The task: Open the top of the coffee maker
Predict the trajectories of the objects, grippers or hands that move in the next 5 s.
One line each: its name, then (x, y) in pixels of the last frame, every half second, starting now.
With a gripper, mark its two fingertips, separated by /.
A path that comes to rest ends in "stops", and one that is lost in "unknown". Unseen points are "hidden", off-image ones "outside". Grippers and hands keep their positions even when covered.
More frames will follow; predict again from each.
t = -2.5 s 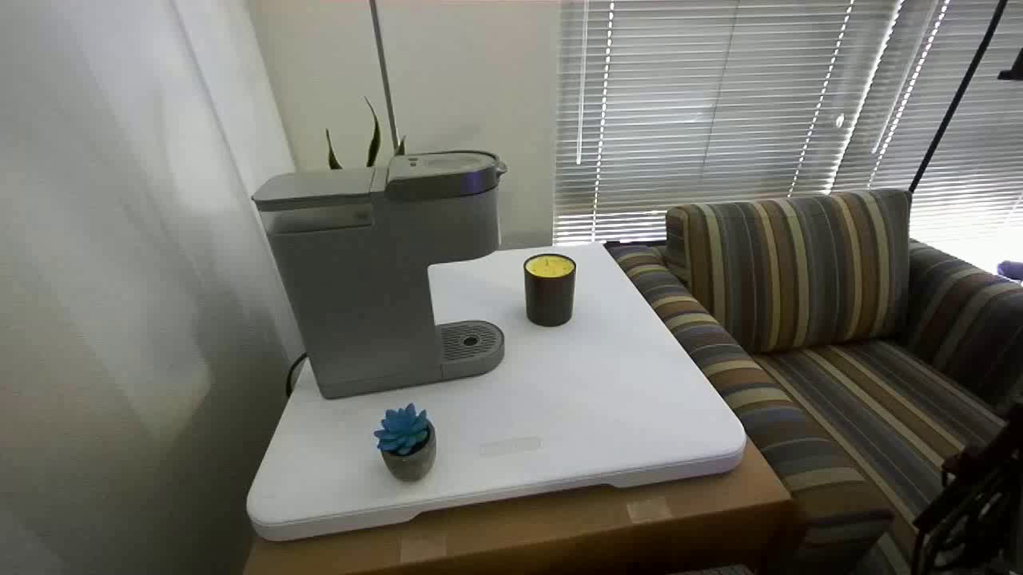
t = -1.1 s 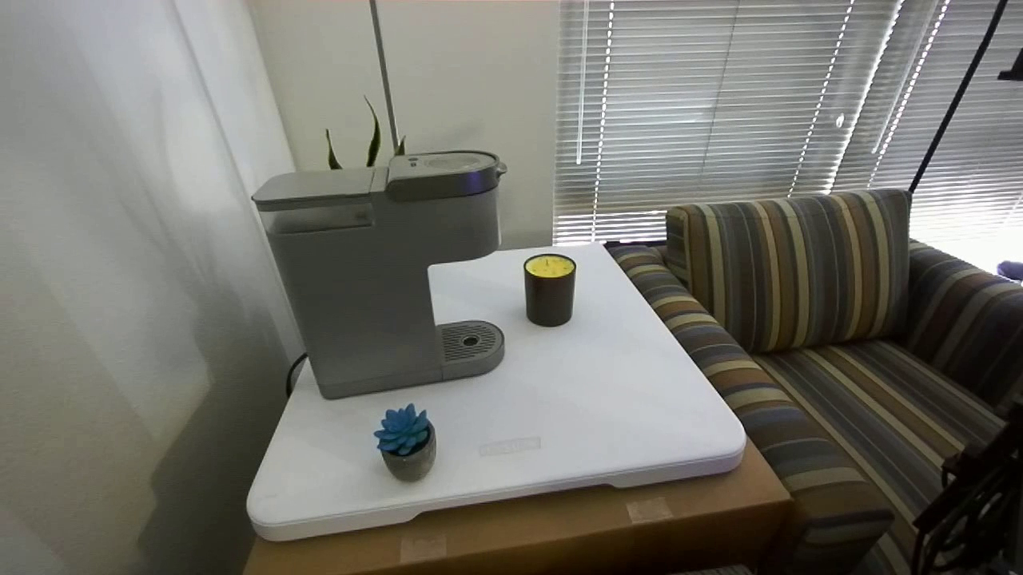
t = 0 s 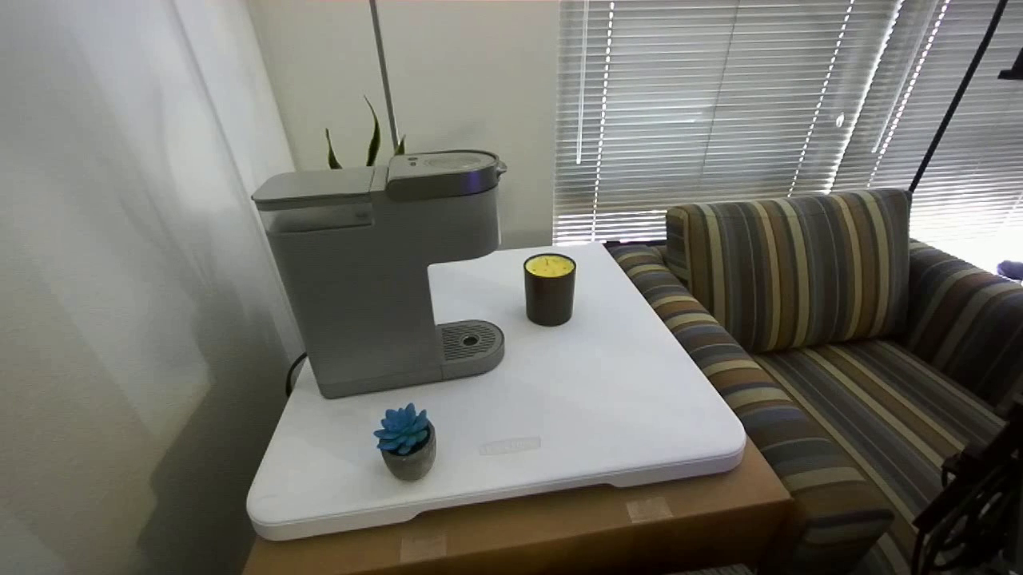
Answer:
gripper: outside outside outside (911, 35)/(868, 44) (870, 76)/(823, 83) (816, 113)/(744, 100) (726, 139)/(649, 107) (716, 133)/(638, 99) (683, 171)/(618, 134) (650, 172)/(588, 144) (636, 169)/(576, 145)

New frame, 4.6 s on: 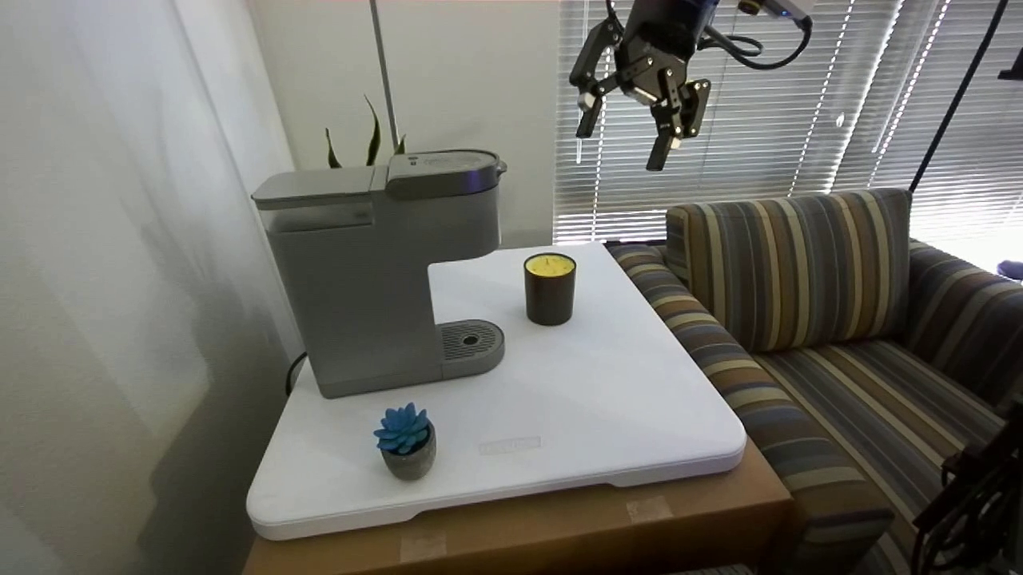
gripper: (650, 171)/(587, 143) (628, 169)/(570, 145) (583, 178)/(530, 158) (554, 183)/(526, 174) (527, 189)/(526, 189) (517, 203)/(517, 203) (512, 197)/(512, 197) (505, 182)/(504, 182) (503, 174)/(502, 174) (492, 162)/(492, 162) (484, 150)/(484, 150)

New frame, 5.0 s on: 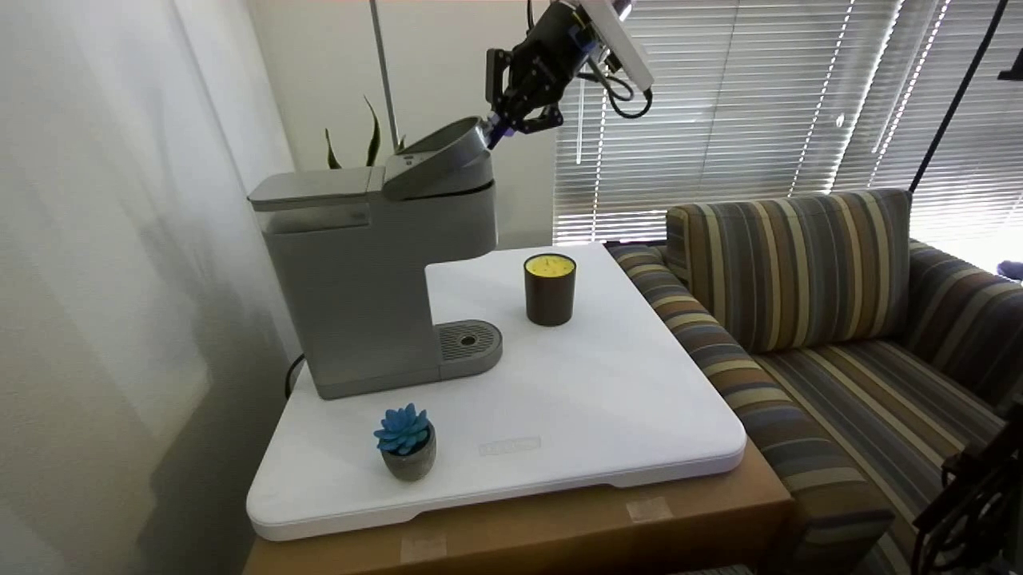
gray coffee maker lid: (441, 161) (440, 157) (438, 153) (436, 150) (428, 144) (421, 139) (419, 138) (421, 139) stops
gripper: (484, 150)/(484, 150) (480, 143)/(480, 143) (477, 139)/(476, 139) (468, 126)/(468, 126) (452, 111)/(451, 110) (436, 101)/(436, 101) (434, 101)/(433, 100) (437, 101)/(437, 101) (445, 100)/(444, 99) (472, 48)/(472, 47) (489, 35)/(488, 35)

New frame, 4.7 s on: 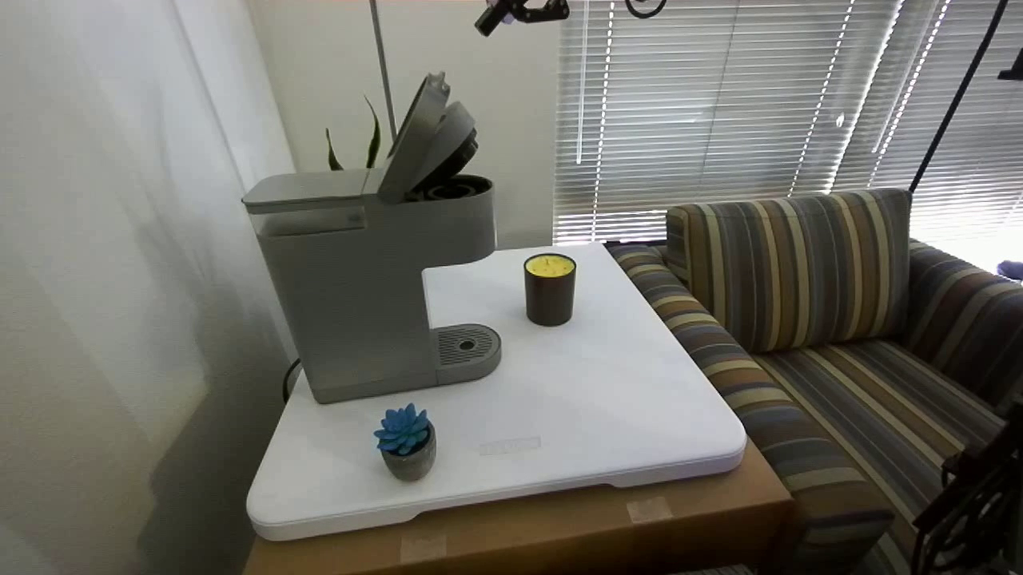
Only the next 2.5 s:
gripper: (478, 35)/(478, 35) (509, 50)/(509, 49) (550, 65)/(550, 65) (569, 47)/(549, 44) (595, 35)/(539, 29) (603, 26)/(533, 18)

